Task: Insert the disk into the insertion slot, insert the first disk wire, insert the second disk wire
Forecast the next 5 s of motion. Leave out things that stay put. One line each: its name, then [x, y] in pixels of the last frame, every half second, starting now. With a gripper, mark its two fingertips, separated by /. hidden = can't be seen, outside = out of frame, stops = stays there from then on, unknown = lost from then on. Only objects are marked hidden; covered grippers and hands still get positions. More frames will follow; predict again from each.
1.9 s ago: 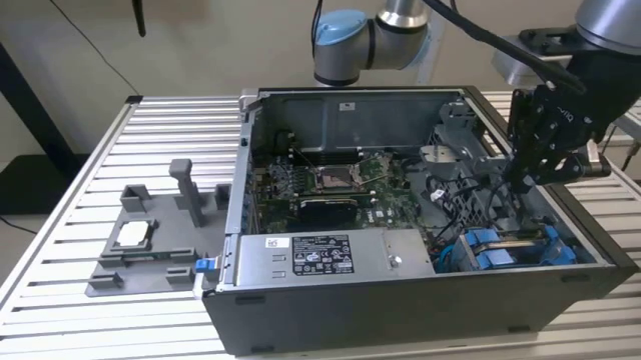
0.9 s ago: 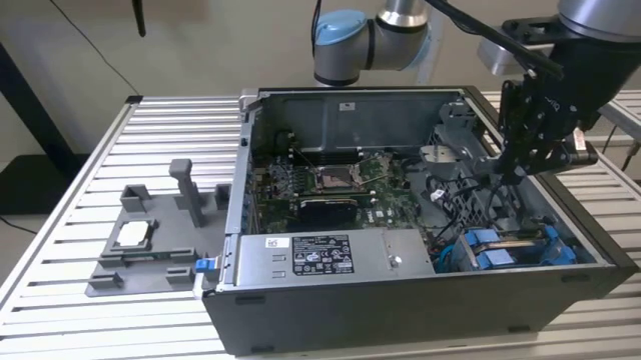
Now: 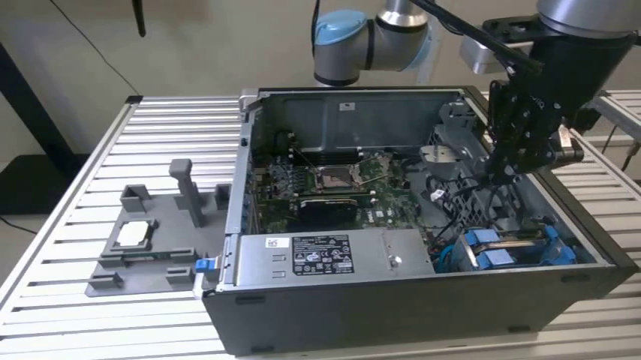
gripper: [493, 172]/[499, 182] [490, 172]/[496, 182] [486, 173]/[494, 183] [483, 174]/[490, 183] [478, 173]/[486, 183] [471, 173]/[479, 183] [468, 174]/[476, 183] [472, 174]/[481, 183] [471, 177]/[480, 186] [473, 180]/[481, 188] [476, 184]/[480, 188]

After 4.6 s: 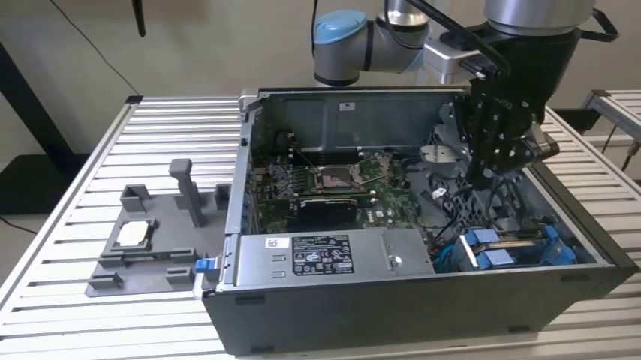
black disk cable: [455, 197] [457, 200] [459, 203] [461, 207] [465, 211] [470, 217] [474, 219] stops
gripper: [474, 181]/[480, 187] [477, 185]/[481, 189] [481, 194]/[484, 197] [486, 204]/[490, 207] [495, 211]/[499, 215] [504, 216]/[508, 220] [511, 219]/[514, 223] stops

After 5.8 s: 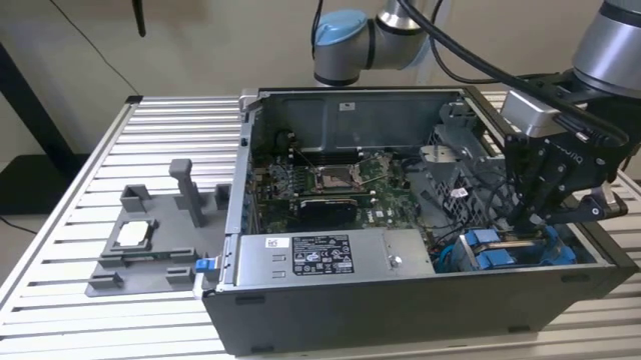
gripper: [516, 225]/[520, 229] [513, 223]/[516, 227] [510, 222]/[513, 226] [508, 222]/[511, 226] [505, 222]/[508, 226] [504, 222]/[506, 226] [505, 222]/[508, 226] stops

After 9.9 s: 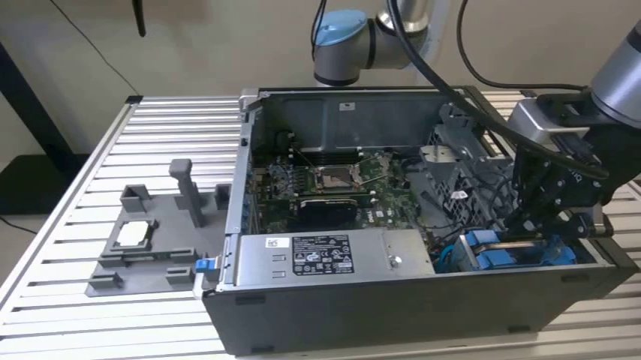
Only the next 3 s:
gripper: [513, 228]/[515, 232] [509, 225]/[515, 235] [512, 222]/[517, 232] [517, 215]/[523, 225] [523, 206]/[529, 216] [531, 196]/[537, 206] [531, 195]/[538, 205]

